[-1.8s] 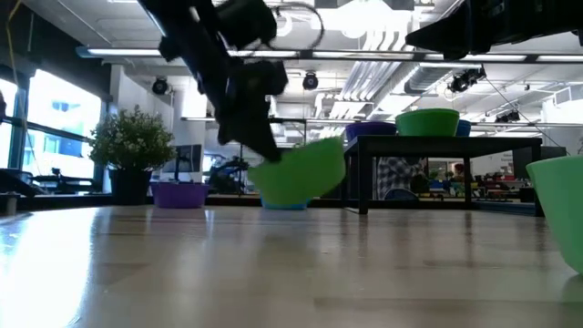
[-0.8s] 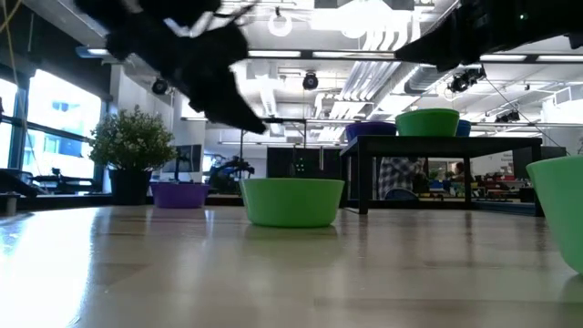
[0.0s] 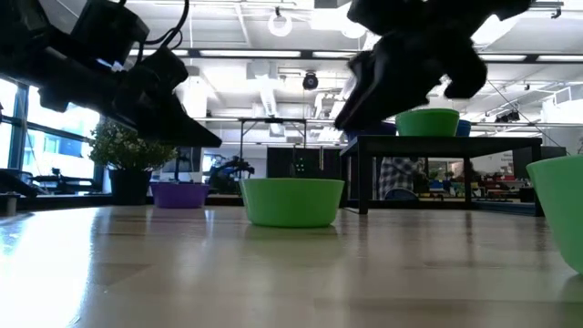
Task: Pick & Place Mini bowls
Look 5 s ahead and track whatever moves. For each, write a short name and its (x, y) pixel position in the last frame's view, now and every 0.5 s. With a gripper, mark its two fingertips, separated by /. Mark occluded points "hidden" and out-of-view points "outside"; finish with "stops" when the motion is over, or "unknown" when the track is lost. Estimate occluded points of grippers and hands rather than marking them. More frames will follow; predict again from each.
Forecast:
green mini bowl: (291, 201) (291, 201) (307, 200) (371, 76) (417, 79) (426, 99) (429, 108) (429, 113) (428, 118) stops
robot's right gripper: (344, 129)/(338, 127) (326, 188)/(317, 181) (323, 190)/(322, 190) (379, 65)/(379, 65) (410, 68)/(410, 68) (425, 98)/(425, 98) (419, 99)/(419, 100) (422, 100)/(422, 100) (417, 106)/(418, 106) (419, 96)/(419, 96) (409, 51)/(408, 52)

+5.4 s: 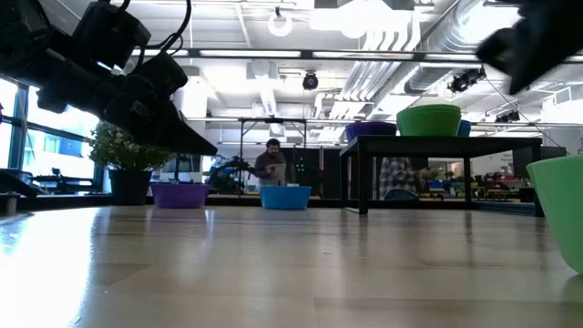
purple mini bowl: hidden hidden hidden hidden hidden (450, 190) (426, 198) (418, 201) (417, 201) (415, 192) (411, 169)
robot's right gripper: (510, 93)/(509, 94) outside outside outside outside (452, 181)/(452, 181) (428, 179)/(429, 179) (428, 152)/(428, 152) (440, 153)/(437, 152) (433, 191)/(422, 183) (422, 193)/(421, 193)

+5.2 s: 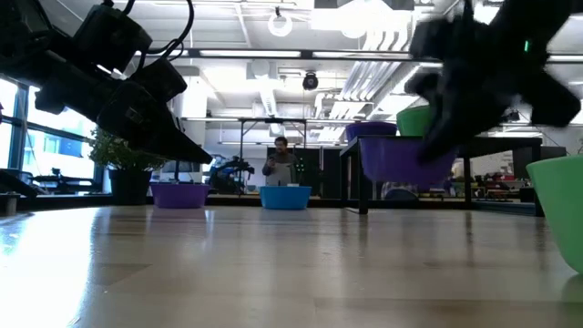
purple mini bowl: (409, 160) (363, 58) (372, 81) (372, 114) (372, 121) (373, 125) stops
robot's left gripper: (210, 160)/(210, 160) (210, 159)/(210, 159) (210, 159)/(210, 159) (210, 159)/(210, 159) (210, 159)/(210, 159) (210, 159)/(210, 159) (209, 160)/(209, 160) (211, 159)/(211, 159) (211, 159)/(211, 159) (211, 159)/(211, 159) (234, 144)/(234, 144)
robot's right gripper: (420, 165)/(420, 165) (351, 42)/(351, 42) (362, 72)/(362, 72) (361, 108)/(362, 108) (363, 114)/(364, 114) (363, 109)/(366, 109) (347, 64)/(347, 64) (366, 12)/(366, 13) (379, 13)/(379, 13) (383, 1)/(383, 1) (383, 1)/(383, 1)

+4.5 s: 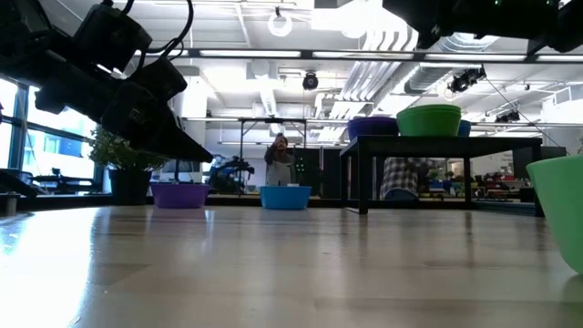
blue mini bowl: (285, 197) (285, 197) (285, 197) (285, 197) (285, 197) (284, 196) (304, 182) (331, 165) (351, 199) (348, 202) (347, 202)
robot's left gripper: (211, 159)/(211, 159) (234, 144)/(234, 144) (267, 147)/(268, 146) (262, 163)/(267, 162) (257, 182)/(269, 181) (259, 193)/(265, 193) (263, 175)/(263, 175) (304, 160)/(304, 160) (334, 191)/(334, 191) (323, 159)/(326, 158) (281, 154)/(281, 154)
robot's right gripper: (383, 1)/(383, 1) (383, 1)/(383, 1) (382, 10)/(382, 10) (382, 9)/(382, 9) (382, 9)/(382, 9) (383, 8)/(383, 8) (382, 11)/(382, 11) (386, 3)/(386, 3) outside (387, 1)/(387, 1) (386, 19)/(386, 19)

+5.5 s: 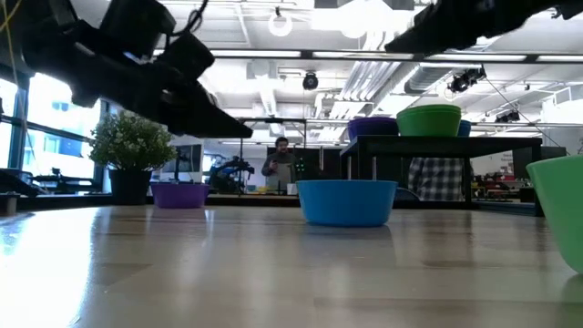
blue mini bowl: (347, 202) (347, 202) (347, 202) (345, 202) (368, 151) (405, 72) (431, 68) (448, 98) (447, 110) (445, 123) (445, 126)
robot's left gripper: (251, 134)/(251, 134) (246, 140)/(246, 140) (245, 144)/(245, 144) (244, 148)/(244, 148) (243, 148)/(243, 148) (243, 148)/(243, 148) (243, 149)/(243, 149) (247, 140)/(247, 140) stops
robot's right gripper: (387, 46)/(386, 47) (390, 144)/(377, 140) (379, 188)/(368, 180) (367, 201)/(363, 199) (380, 175)/(379, 174) (407, 33)/(407, 33) (425, 72)/(425, 72) (437, 100)/(437, 100) (434, 111)/(435, 111) stops

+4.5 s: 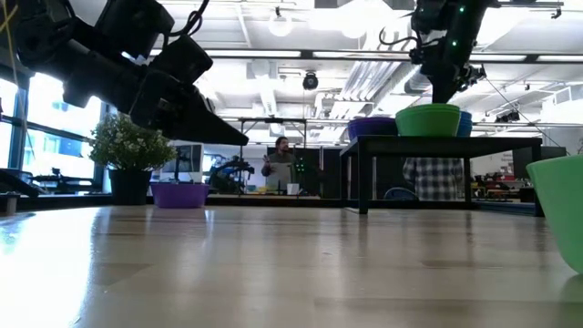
green mini bowl: (572, 212) (572, 212) (572, 212) (572, 212) (572, 212) (572, 212) (572, 212) (573, 186) (568, 169) (536, 186) (511, 200)
robot's left gripper: (246, 142)/(246, 142) (245, 144)/(245, 144) (246, 142)/(246, 142) (226, 122)/(226, 122) (204, 120)/(204, 120) (204, 121)/(204, 121) (203, 124)/(203, 124) stops
robot's right gripper: (435, 111)/(437, 111) (434, 107)/(434, 107) (420, 32)/(420, 32) (402, 37)/(402, 37) (439, 21)/(439, 21) outside/(547, 42) (581, 165)/(535, 169) outside (546, 142)/(545, 142) (510, 167)/(510, 167) (506, 179)/(507, 179)

